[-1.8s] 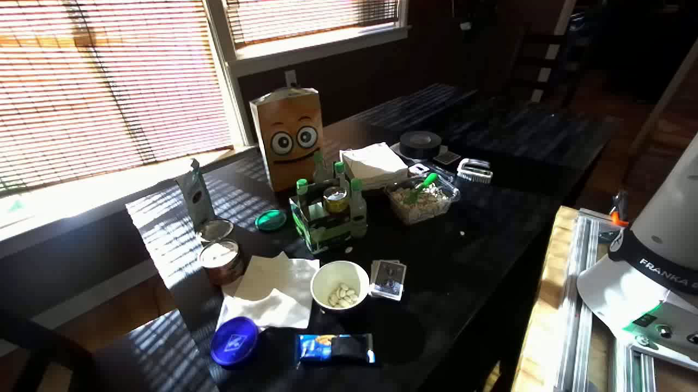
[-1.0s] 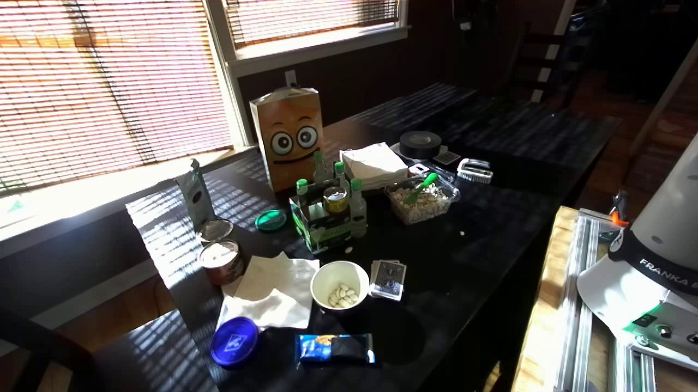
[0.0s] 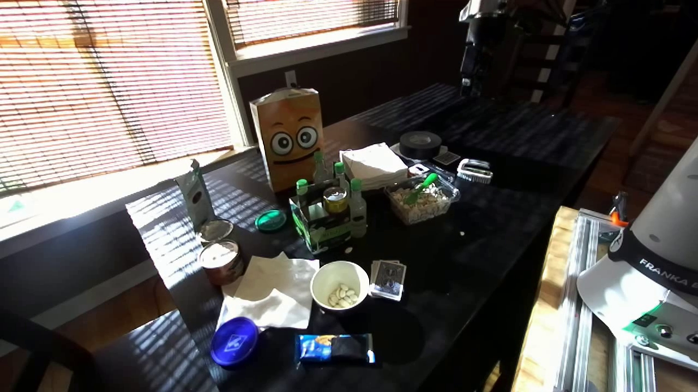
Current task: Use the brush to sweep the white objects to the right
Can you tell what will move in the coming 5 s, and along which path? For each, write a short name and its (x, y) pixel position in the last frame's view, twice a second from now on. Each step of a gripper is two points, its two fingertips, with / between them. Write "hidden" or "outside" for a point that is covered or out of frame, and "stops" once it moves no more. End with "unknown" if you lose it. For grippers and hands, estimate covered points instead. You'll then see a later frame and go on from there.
white scrub brush: (474, 171) (474, 171) (474, 171) (474, 171) (474, 171) (474, 171) (474, 172) (471, 170) (461, 164) (447, 172) (432, 185)
gripper: (478, 96)/(467, 97) (478, 109)/(470, 110) (462, 128)/(452, 137) (475, 146)/(462, 159) (477, 154)/(466, 168) (477, 158)/(467, 172) (473, 171)/(469, 178) (466, 173)/(462, 178) (456, 162)/(450, 166) (452, 168)/(447, 173) (436, 176)/(433, 182)

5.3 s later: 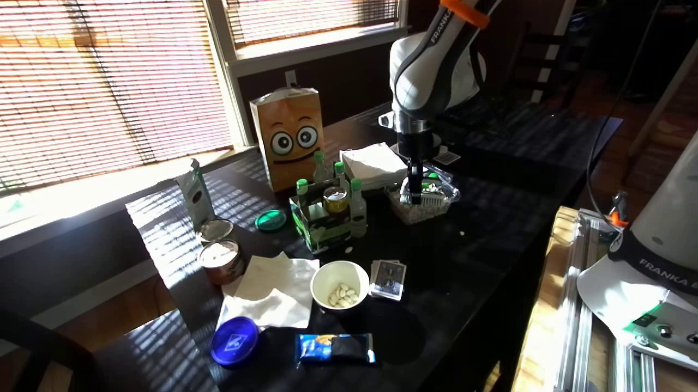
white scrub brush: (422, 194) (417, 210) (412, 212) (407, 211) (396, 211) (396, 209) (399, 209) (422, 203) (448, 197) (439, 214) (447, 221)
clear plastic food container with green scoop: (422, 196) (422, 196) (422, 196) (422, 196) (422, 196) (422, 196) (428, 195) (447, 187) (465, 180) stops
gripper: (417, 195)/(417, 202) (411, 216)/(415, 223) (404, 213)/(406, 221) (404, 214)/(405, 221) (393, 211)/(386, 218) (394, 206)/(382, 211) (402, 208)/(389, 211) (434, 201)/(420, 203) (458, 196)/(444, 199) (443, 212)/(429, 217) (449, 217)/(436, 223)

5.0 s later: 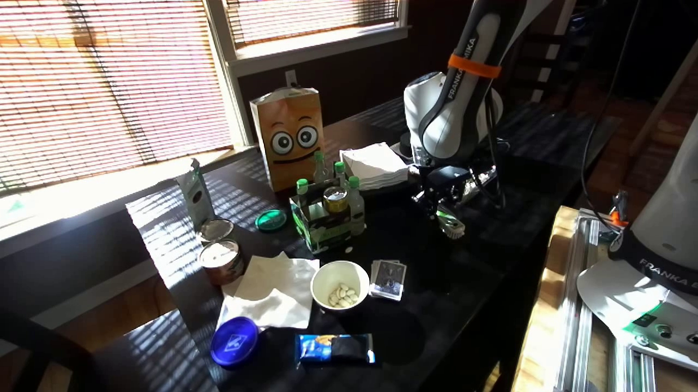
white scrub brush: (447, 221) (460, 219) (471, 220) (473, 227) (478, 232) (460, 226) (445, 221) (453, 216) (437, 203) (405, 205) (391, 209)
small white bean: hidden hidden (461, 233) (461, 233) (461, 233) hidden hidden (434, 216) stops
gripper: (449, 217)/(436, 223) (460, 211)/(447, 217) (472, 216)/(460, 223) (475, 221)/(461, 225) (487, 234)/(472, 237) (469, 229)/(454, 230) (449, 223)/(435, 223) (464, 217)/(449, 219) (443, 196)/(428, 198) (401, 208)/(387, 210) (390, 210)/(377, 211)

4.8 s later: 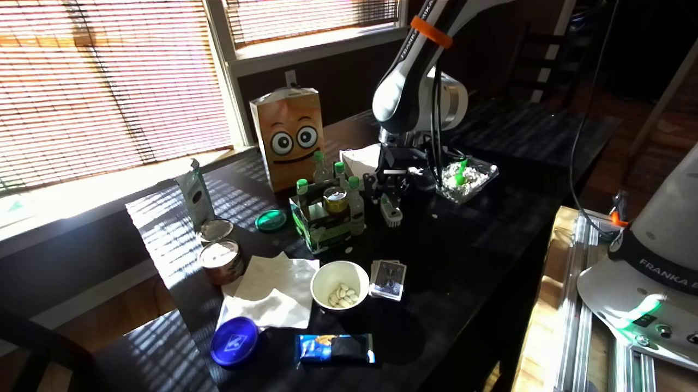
white scrub brush: (390, 209) (392, 210) (394, 218) (389, 225) (389, 225) (389, 224) (387, 223) (380, 221) (366, 215) (360, 215) (360, 220)
gripper: (391, 210)/(378, 211) (395, 210)/(382, 212) (393, 218)/(380, 219) (393, 218)/(379, 220) (406, 210)/(376, 213) (407, 209)/(376, 213) (400, 210)/(385, 212) (390, 213)/(382, 214) (372, 199)/(365, 198) (366, 201)/(358, 200) (365, 211)/(358, 210)

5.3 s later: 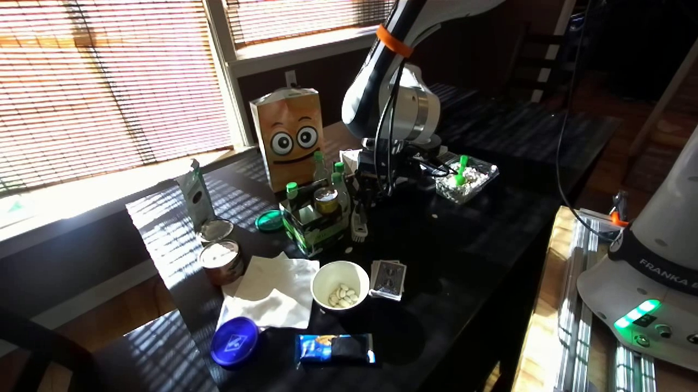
white scrub brush: (359, 223) (379, 219) (400, 215) (414, 212) (398, 215) (365, 216) (354, 225) (350, 233) (349, 238) (367, 230) (381, 224)
gripper: (366, 213)/(358, 212) (375, 209)/(367, 208) (394, 206)/(387, 206) (427, 200)/(419, 201) (414, 203)/(407, 203) (371, 205)/(363, 203) (366, 213)/(358, 210) (358, 221)/(350, 219) (357, 229)/(349, 226) (373, 219)/(365, 218) (394, 208)/(387, 207)

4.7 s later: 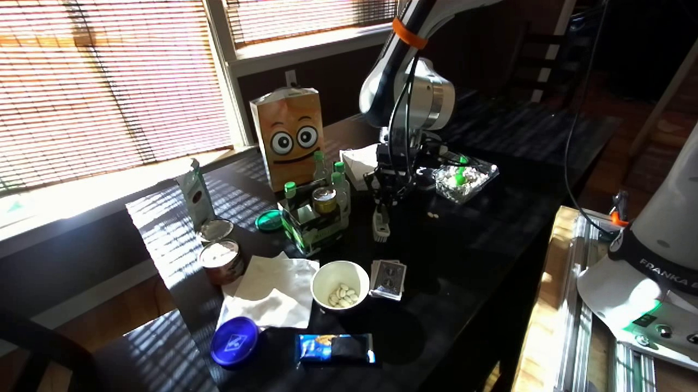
white scrub brush: (381, 223) (381, 225) (381, 226) (386, 227) (409, 221) (424, 213) (423, 213) (416, 220) (409, 226) (401, 232) (393, 236)
gripper: (388, 212)/(380, 212) (388, 206)/(380, 206) (380, 213)/(373, 212) (391, 215)/(383, 216) (414, 209)/(407, 210) (430, 201)/(423, 203) (429, 201)/(423, 202) (418, 205)/(412, 208) (411, 210)/(407, 214) (404, 217)/(402, 221) (396, 221)/(392, 228)

